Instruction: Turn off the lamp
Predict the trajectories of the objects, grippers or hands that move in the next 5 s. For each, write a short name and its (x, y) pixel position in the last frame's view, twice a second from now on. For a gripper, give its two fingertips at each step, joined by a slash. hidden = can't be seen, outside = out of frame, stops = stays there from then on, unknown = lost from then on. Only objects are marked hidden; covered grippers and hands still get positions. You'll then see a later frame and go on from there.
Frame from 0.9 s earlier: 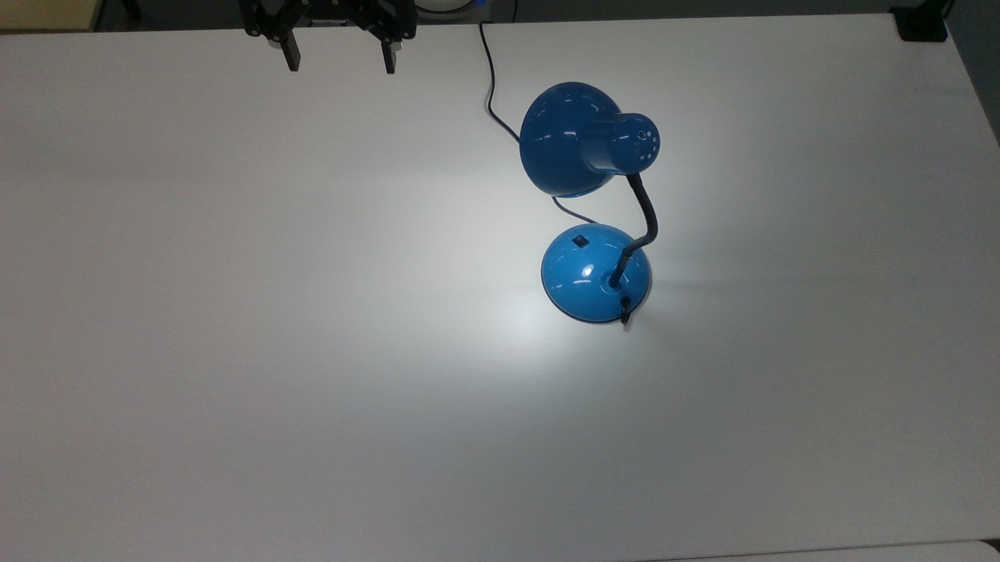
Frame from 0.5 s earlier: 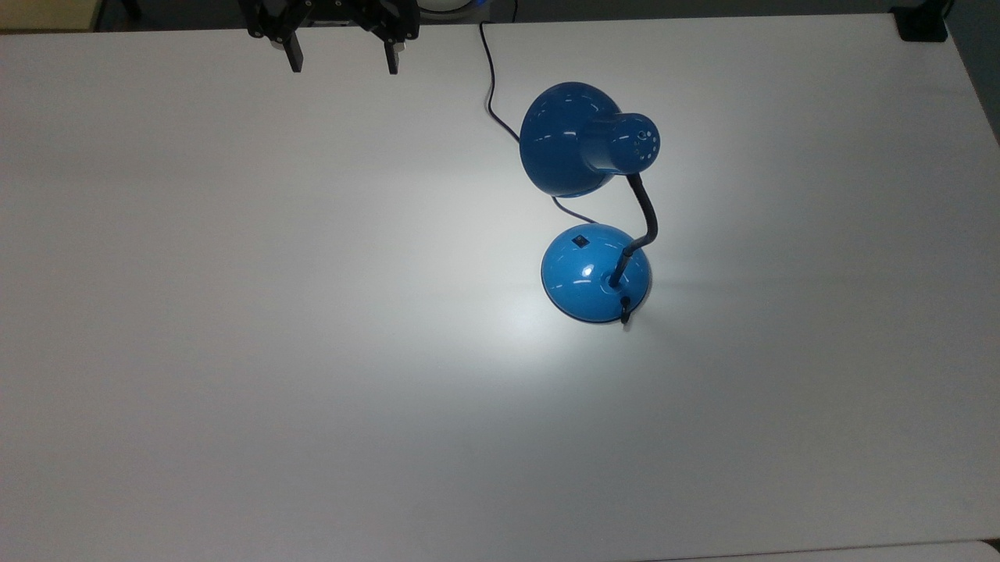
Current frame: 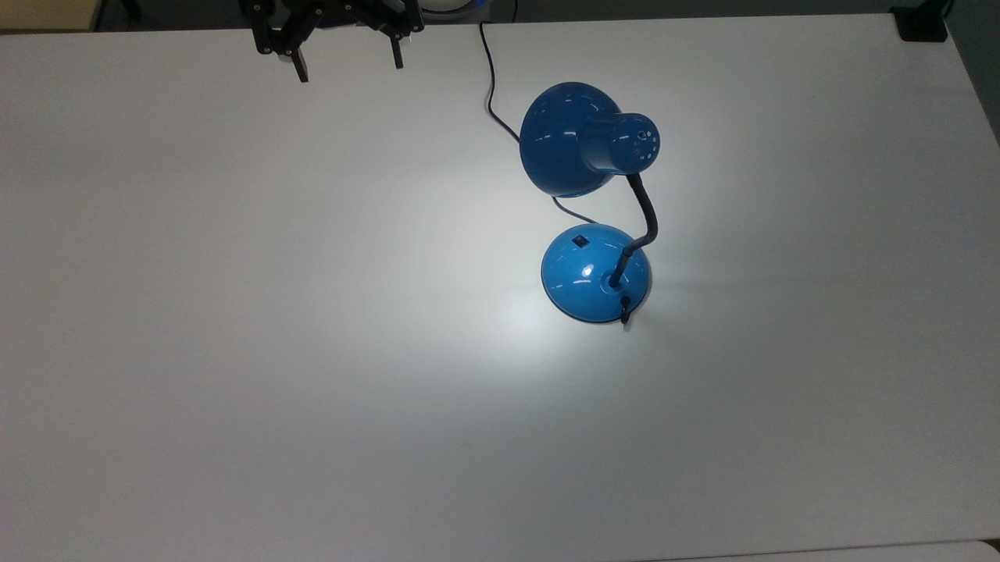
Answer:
robot gripper: (305, 81)/(398, 67) (372, 95)/(434, 69) (448, 142)/(456, 139) (510, 200)/(517, 197) (540, 216)/(547, 214) (560, 230)/(567, 228) (566, 240)/(572, 239) (572, 243)/(579, 242) stops

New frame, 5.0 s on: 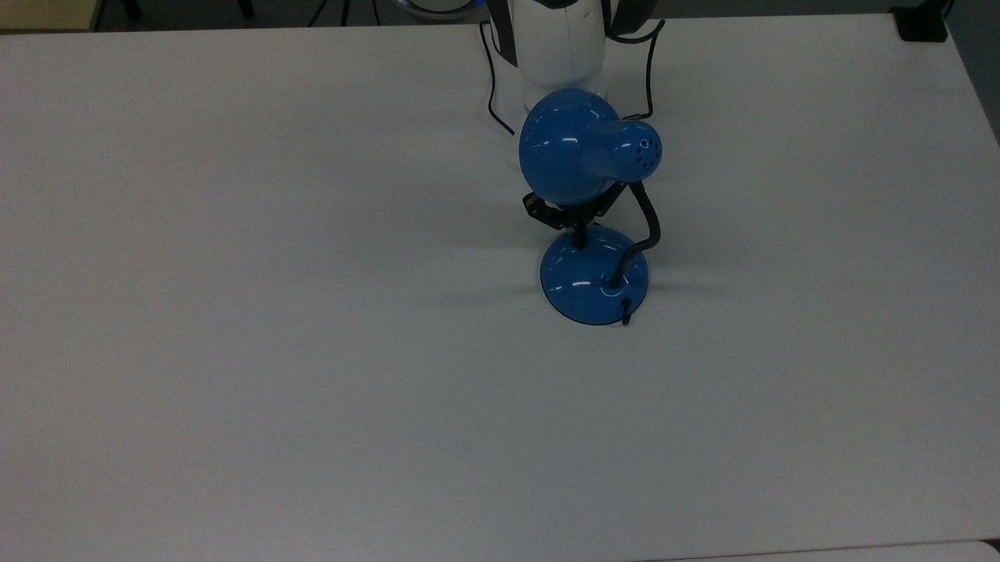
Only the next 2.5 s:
robot gripper: (577, 247)/(584, 245) (575, 247)/(583, 245) (554, 230)/(562, 228) (510, 180)/(536, 174) (421, 109)/(486, 98) (347, 69)/(436, 64)

